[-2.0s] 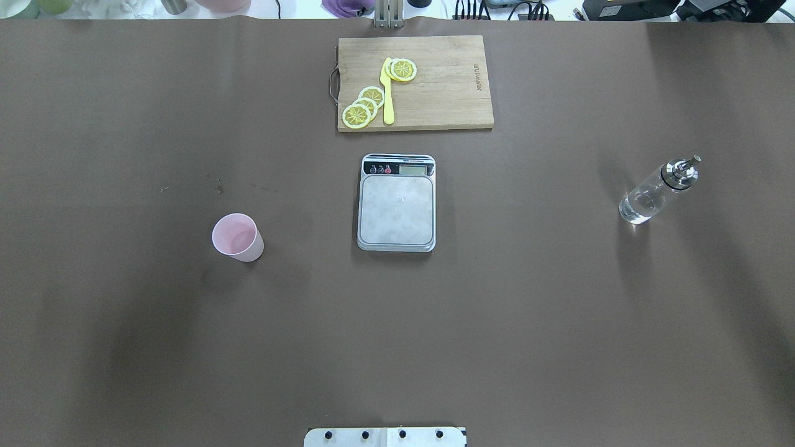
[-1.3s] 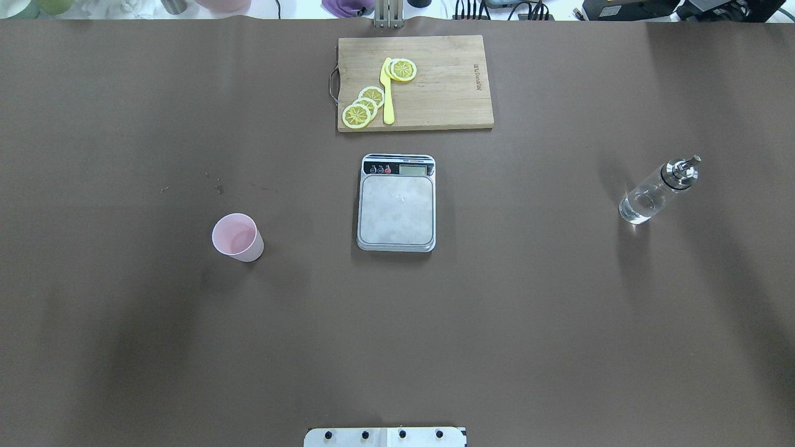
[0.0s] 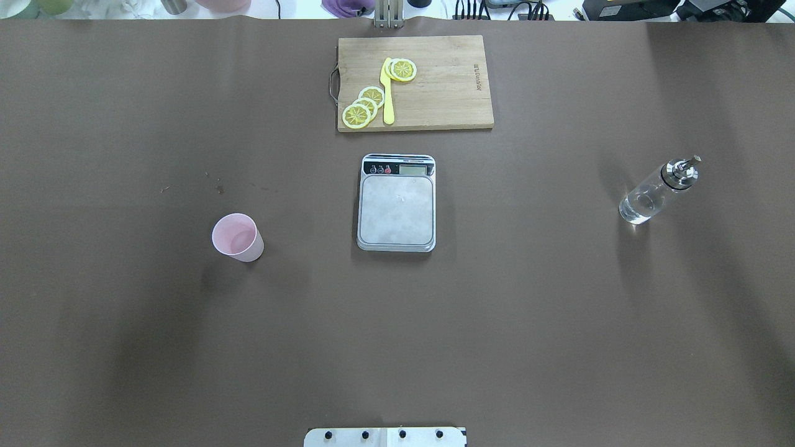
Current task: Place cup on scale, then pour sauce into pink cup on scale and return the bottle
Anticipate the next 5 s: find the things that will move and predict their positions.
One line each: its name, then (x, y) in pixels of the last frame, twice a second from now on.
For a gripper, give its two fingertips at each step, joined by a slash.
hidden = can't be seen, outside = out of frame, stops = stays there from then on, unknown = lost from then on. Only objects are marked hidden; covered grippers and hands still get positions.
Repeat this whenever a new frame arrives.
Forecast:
pink plastic cup: (237, 237) (237, 237) (237, 237) (237, 237) (237, 237) (237, 237) (245, 238) (268, 230) (331, 203) (379, 187) (396, 185)
robot's left gripper: outside outside/(9, 157) (132, 208)/(184, 201) (186, 224)/(230, 218) (193, 224)/(232, 219) (200, 223)/(235, 219) (219, 232)/(230, 231) (244, 229)/(245, 229) (312, 199)/(313, 198) (370, 171)/(372, 171) (377, 181)/(378, 181)

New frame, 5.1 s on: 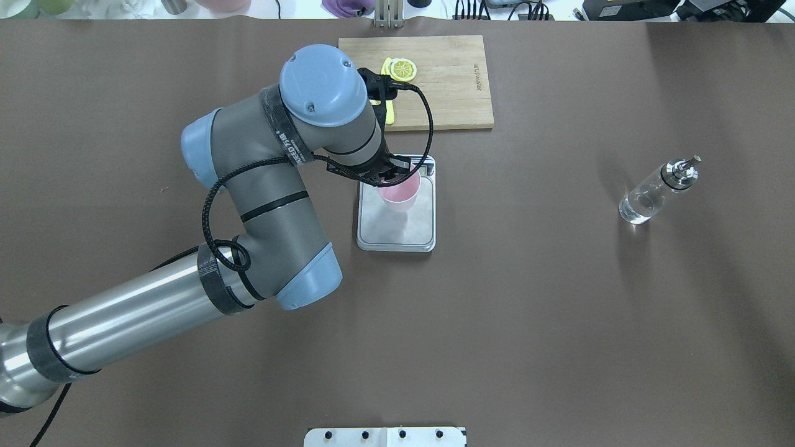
robot's left gripper: (377, 181)/(378, 182) (377, 182)/(379, 182) (351, 175)/(395, 178) (267, 168)/(317, 169) (115, 144)/(165, 150) (72, 137)/(121, 146) stops
robot's right gripper: outside outside outside outside outside outside (769, 187)/(793, 153) (739, 178)/(756, 151) (734, 197)/(746, 177) (737, 212)/(757, 180) (708, 199)/(730, 166)

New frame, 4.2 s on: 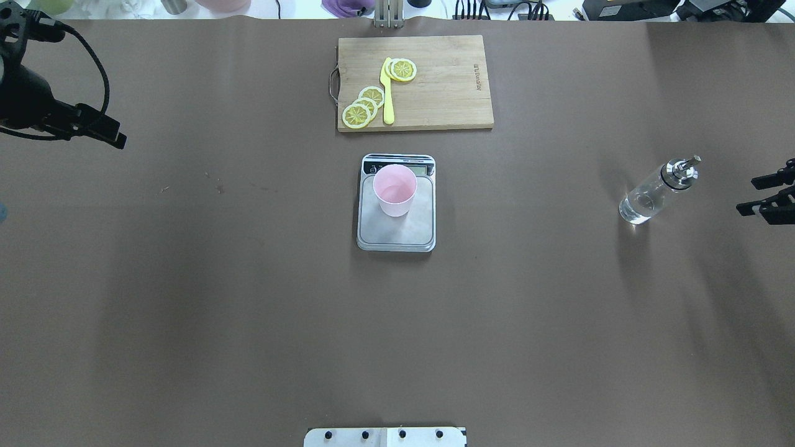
clear glass bottle with metal spout: (657, 191) (657, 191) (657, 191) (657, 191) (656, 190) (656, 190) (656, 189) (654, 186) (656, 191) (653, 194) (622, 183)
robot's right gripper: (737, 208)/(751, 186) (728, 208)/(749, 176) (693, 195)/(716, 162) (678, 203)/(701, 173) (645, 194)/(669, 168) (634, 191)/(657, 166) (636, 192)/(660, 165) (631, 191)/(655, 164) (631, 199)/(651, 174) (629, 197)/(645, 176) (611, 182)/(629, 162)

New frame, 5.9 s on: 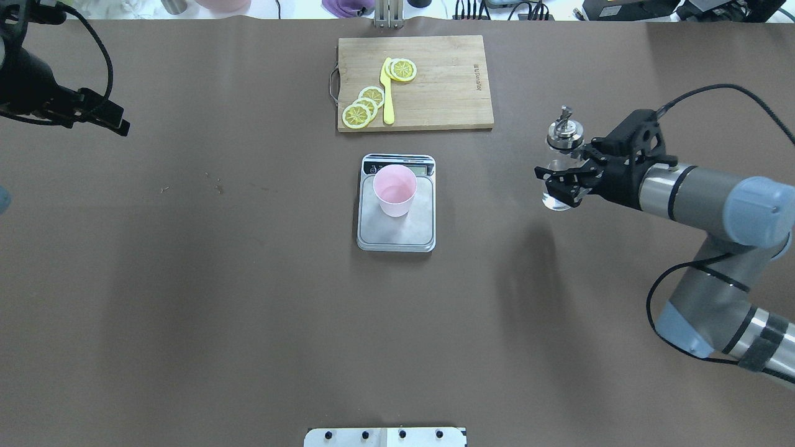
clear glass bottle with metal spout: (563, 163) (487, 183) (468, 189) (466, 190) (469, 190) (471, 190) (472, 189) (471, 188) (476, 182) (478, 178) (477, 175)
robot's right gripper: (535, 168)/(557, 148) (471, 191)/(499, 169) (456, 204)/(482, 179) (460, 212)/(482, 185) (461, 211)/(479, 182) (462, 203)/(476, 173) (465, 202)/(477, 171) (469, 199)/(477, 166) (476, 193)/(480, 159) (482, 192)/(484, 158) (478, 188)/(479, 154)

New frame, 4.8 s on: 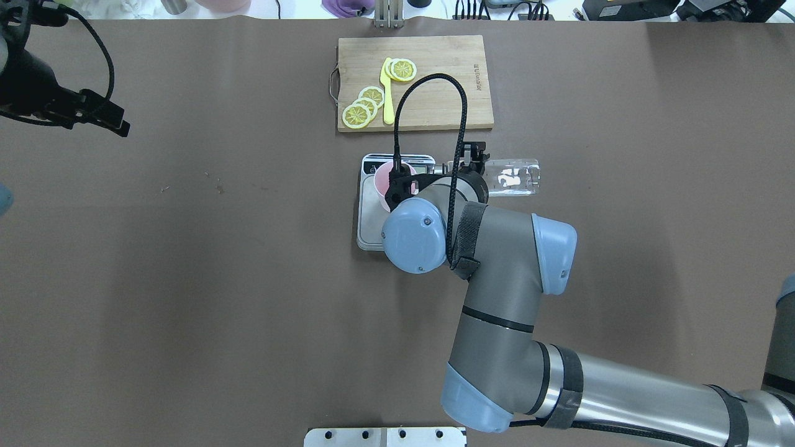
clear glass bottle with metal spout: (479, 176) (475, 173) (476, 171) (483, 169) (505, 172) (534, 182) (593, 182) (640, 171) (683, 161) (711, 164) (722, 172)
robot's right gripper: (481, 190)/(482, 155) (478, 187)/(479, 152) (478, 184)/(480, 149) (466, 180)/(475, 147) (484, 181)/(499, 148) (518, 189)/(542, 159) (570, 188)/(599, 164) (610, 178)/(638, 159) (660, 161)/(685, 144) (684, 165)/(707, 149) (698, 173)/(720, 155)

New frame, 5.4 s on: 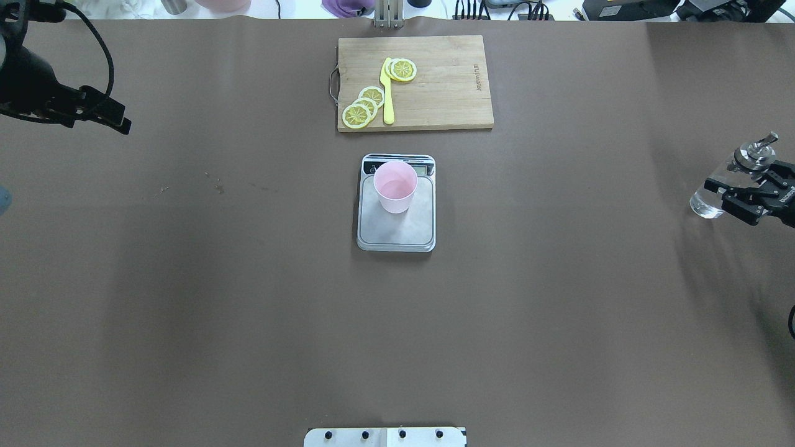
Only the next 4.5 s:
clear glass bottle with metal spout: (730, 179) (735, 184) (735, 188) (734, 190) (733, 190) (729, 191) (729, 198) (734, 202) stops
robot's right gripper: (705, 180)/(725, 162) (709, 185)/(729, 167) (711, 192)/(730, 174) (709, 192)/(728, 174) (706, 192)/(725, 174) (705, 193)/(724, 175) (705, 200)/(730, 176) (722, 206)/(747, 179) (771, 219)/(794, 191) outside

